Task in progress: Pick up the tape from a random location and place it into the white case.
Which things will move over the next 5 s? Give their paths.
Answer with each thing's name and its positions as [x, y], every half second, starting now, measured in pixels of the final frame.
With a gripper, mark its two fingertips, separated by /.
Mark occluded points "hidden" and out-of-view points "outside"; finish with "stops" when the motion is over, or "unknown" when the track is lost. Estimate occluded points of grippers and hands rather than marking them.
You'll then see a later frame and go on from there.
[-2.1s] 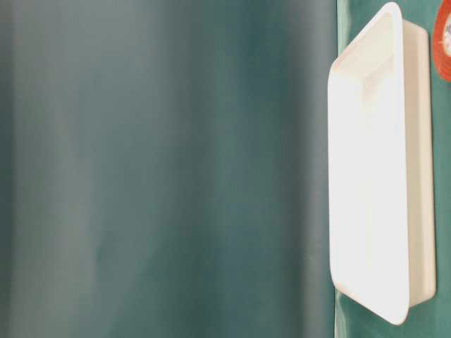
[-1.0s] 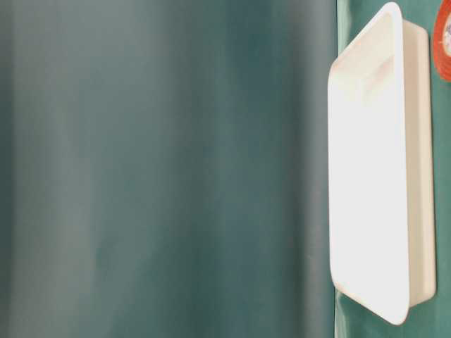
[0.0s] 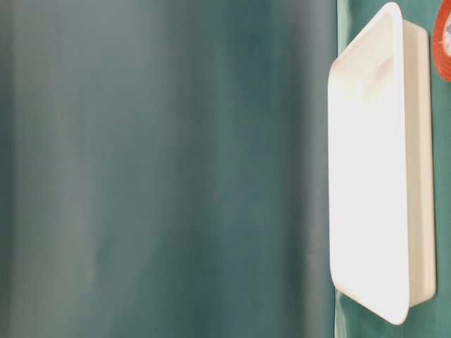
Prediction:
left gripper: outside [114, 299]/[125, 300] [73, 82]/[106, 95] outside outside outside outside outside outside outside outside

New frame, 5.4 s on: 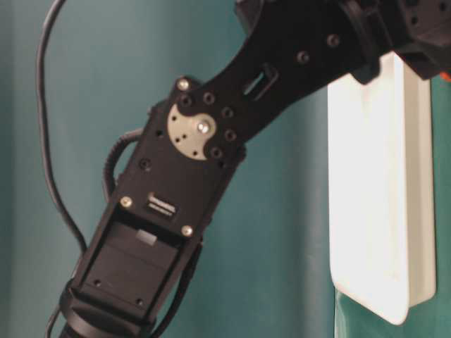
yellow tape roll: hidden hidden hidden hidden hidden [278, 3] [202, 3] [124, 4] [47, 4] [96, 38] [142, 74]

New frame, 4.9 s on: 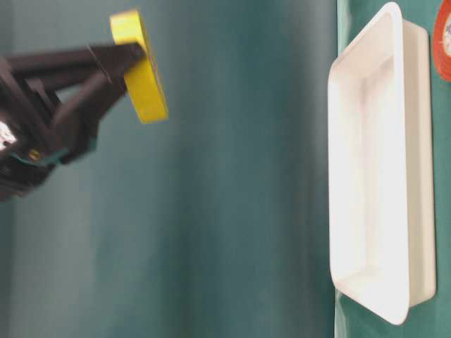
yellow tape roll: [140, 66] [155, 107] [171, 147] [179, 166] [181, 172] [231, 171] [292, 170] [354, 168] [380, 167] stops
left gripper: [144, 50]/[140, 63] [160, 91]/[156, 102] [177, 131]/[172, 141] [185, 151]/[180, 159] [188, 157]/[183, 164] [241, 157]/[234, 164] [306, 156]/[297, 161] [371, 155]/[360, 159] [391, 154]/[375, 160] [364, 155]/[350, 163] [278, 152]/[269, 166]

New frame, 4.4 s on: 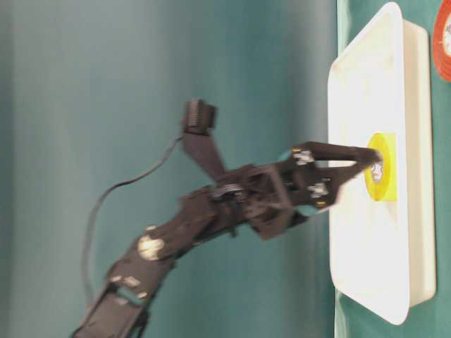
left gripper: [381, 156]/[366, 162] [296, 153]/[285, 165] [243, 137]/[237, 147] [229, 134]/[223, 134] [174, 206]/[169, 203] [111, 299]/[106, 296] outside outside outside outside outside
right gripper: outside outside outside outside outside outside outside outside outside [209, 112]/[225, 90] [211, 204]/[230, 199]

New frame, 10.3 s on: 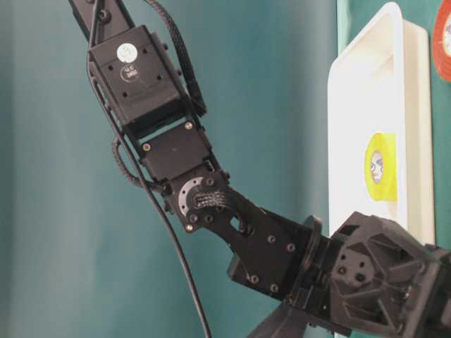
teal tape roll: hidden hidden [412, 311] [296, 303] [202, 296] [193, 293] [186, 290] [188, 286] [193, 252] [194, 161] [195, 70]
right gripper: outside outside [441, 334]/[408, 310] [314, 324]/[291, 300] [212, 316]/[197, 292] [204, 311]/[189, 288] [197, 307]/[183, 284] [199, 302]/[185, 281] [206, 264]/[193, 248] [209, 161]/[195, 160] [210, 61]/[193, 72]

